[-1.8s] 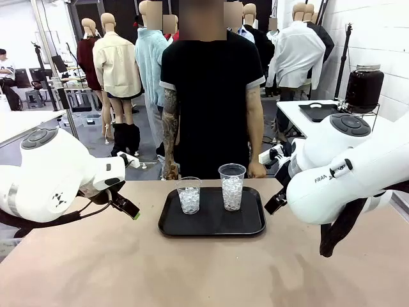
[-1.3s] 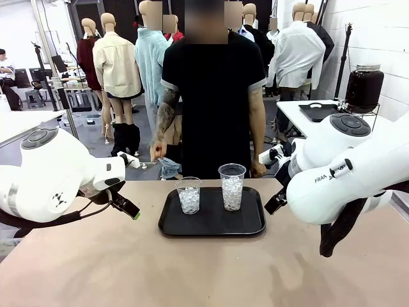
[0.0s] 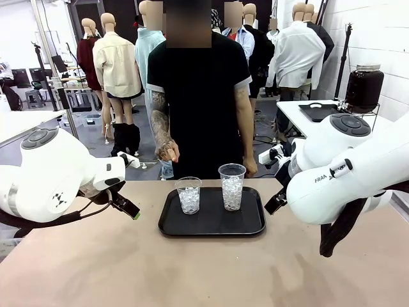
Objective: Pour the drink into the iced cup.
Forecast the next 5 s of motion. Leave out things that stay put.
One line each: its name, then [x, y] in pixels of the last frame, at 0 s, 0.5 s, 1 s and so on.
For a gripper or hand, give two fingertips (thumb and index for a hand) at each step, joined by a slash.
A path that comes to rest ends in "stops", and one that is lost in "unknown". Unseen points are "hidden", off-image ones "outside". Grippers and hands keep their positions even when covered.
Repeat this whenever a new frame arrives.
robot's left gripper: [138, 217]/[119, 205] [138, 217]/[119, 205] [142, 199]/[130, 184] [134, 195]/[137, 178] [133, 193]/[137, 176] [148, 203]/[153, 190] [168, 207]/[174, 192] [168, 205]/[174, 191] [172, 204]/[176, 191] [178, 204]/[182, 191] [182, 204]/[187, 190]

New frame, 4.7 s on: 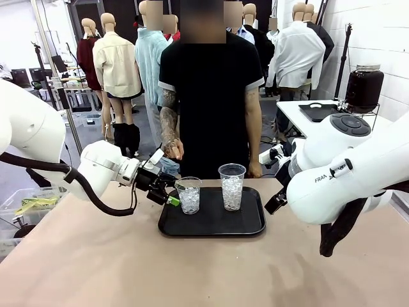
short clear plastic cup with ice: [189, 195] [189, 195] [189, 195] [189, 195] [189, 195] [189, 195] [189, 193] [188, 191] [187, 189] [183, 186] [181, 187]
hand on the left: [181, 158]/[179, 158] [182, 158]/[179, 158] [182, 158]/[179, 158] [183, 158]/[180, 158] [183, 158]/[180, 158] [183, 158]/[180, 159] [182, 162]/[178, 164] [181, 166]/[176, 170] [179, 171]/[173, 176] [178, 168]/[174, 173] [176, 169]/[171, 174]
robot's left gripper: [180, 204]/[185, 190] [183, 204]/[188, 191] [187, 205]/[193, 191] [189, 206]/[195, 192] [191, 205]/[197, 192] [192, 205]/[198, 192] [195, 204]/[199, 194] [195, 204]/[199, 194] [193, 200]/[198, 189] [187, 196]/[192, 185] [185, 198]/[191, 186]

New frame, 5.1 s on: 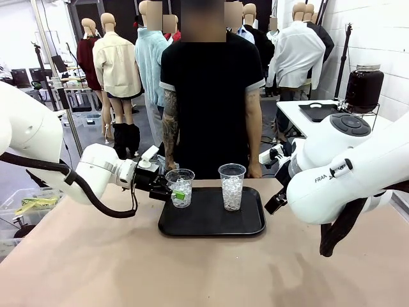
short clear plastic cup with ice: [181, 187] [179, 169] [176, 147] [175, 142] [174, 142] [173, 139] [173, 138] [180, 122] [177, 114] [179, 111] [187, 109]
hand on the left: [176, 169]/[171, 174] [181, 164]/[173, 172] [188, 157]/[176, 169] [190, 151]/[178, 165] [187, 152]/[180, 162] [186, 150]/[180, 160] [187, 148]/[181, 158] [192, 130]/[185, 139] [189, 122]/[181, 131] [191, 118]/[183, 127] [198, 117]/[191, 124]
robot's left gripper: [185, 198]/[191, 187] [185, 184]/[189, 173] [182, 153]/[184, 143] [182, 151]/[184, 142] [180, 151]/[182, 141] [178, 150]/[181, 140] [168, 146]/[167, 135] [153, 158]/[147, 146] [129, 200]/[120, 187] [123, 205]/[114, 192] [123, 205]/[114, 192]

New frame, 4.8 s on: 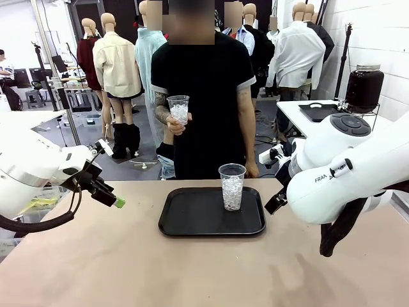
short clear plastic cup with ice: [179, 110] [199, 107] [220, 103] [230, 97] [192, 98] [180, 101] [220, 100] [264, 101] [306, 106] [321, 112] [332, 115]
hand on the left: [191, 118]/[183, 127] [209, 115]/[203, 121] [226, 110]/[224, 114] [233, 102]/[235, 106] [203, 105]/[194, 108] [191, 108]/[183, 113] [225, 107]/[227, 111] [264, 106]/[272, 110] [305, 107]/[313, 110] [329, 106]/[335, 106] [344, 102]/[350, 98]
hand on the right: [247, 174]/[250, 178] [248, 170]/[252, 174] [249, 166]/[253, 169] [248, 163]/[251, 166] [241, 169]/[246, 173] [240, 171]/[246, 176] [248, 163]/[253, 167] [267, 139]/[273, 142] [299, 102]/[307, 104] [313, 106]/[323, 109] [326, 108]/[335, 112]
robot's left gripper: [123, 205]/[114, 192] [123, 205]/[114, 192] [123, 205]/[114, 192] [123, 205]/[114, 192] [123, 205]/[114, 192] [123, 205]/[114, 192] [123, 205]/[114, 192] [120, 201]/[109, 188] [86, 183]/[73, 171] [67, 182]/[52, 171] [69, 181]/[54, 171]

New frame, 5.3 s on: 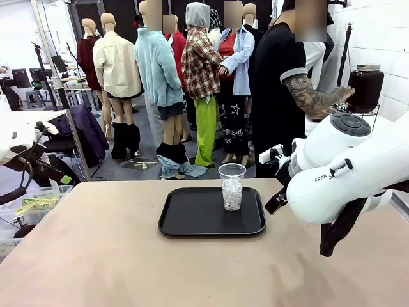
short clear plastic cup with ice: [337, 115] [337, 115] [337, 115] [337, 115] [337, 115] [337, 115] [337, 115] [336, 116] [335, 116] [333, 117] [328, 119]
hand on the left: [345, 98]/[354, 90] [345, 98]/[354, 91] [345, 98]/[354, 91] [345, 98]/[354, 91] [345, 98]/[354, 91] [345, 98]/[354, 91] [345, 98]/[354, 91] [345, 98]/[353, 92] [344, 99]/[350, 94] [343, 99]/[348, 95] [340, 100]/[344, 98]
hand on the right: [332, 109]/[339, 113] [333, 109]/[340, 113] [333, 109]/[340, 113] [333, 109]/[340, 113] [333, 109]/[340, 113] [333, 109]/[340, 113] [333, 109]/[340, 113] [332, 111]/[339, 113] [331, 112]/[338, 113] [329, 114]/[337, 113] [324, 117]/[332, 114]

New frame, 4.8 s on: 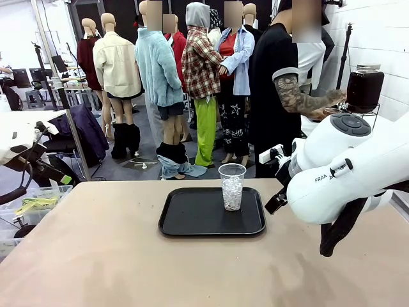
short clear plastic cup with ice: [331, 118] [323, 120] [314, 112] [320, 100] [321, 103] stops
hand on the left: [343, 98]/[346, 96] [337, 102]/[340, 102] [331, 114]/[333, 120] [304, 128]/[300, 134] [298, 132]/[295, 138] [294, 138]/[290, 143] [289, 144]/[285, 149] [250, 155]/[244, 161] [220, 165]/[214, 171] [201, 172]/[196, 178] [190, 177]/[186, 182]
hand on the right: [327, 116]/[335, 114] [320, 118]/[328, 115] [314, 107]/[322, 104] [320, 100]/[324, 97] [321, 102]/[326, 98] [322, 104]/[326, 99] [317, 102]/[319, 95] [291, 128]/[295, 127] [274, 151]/[279, 153] [265, 166]/[271, 169] [259, 175]/[266, 178]

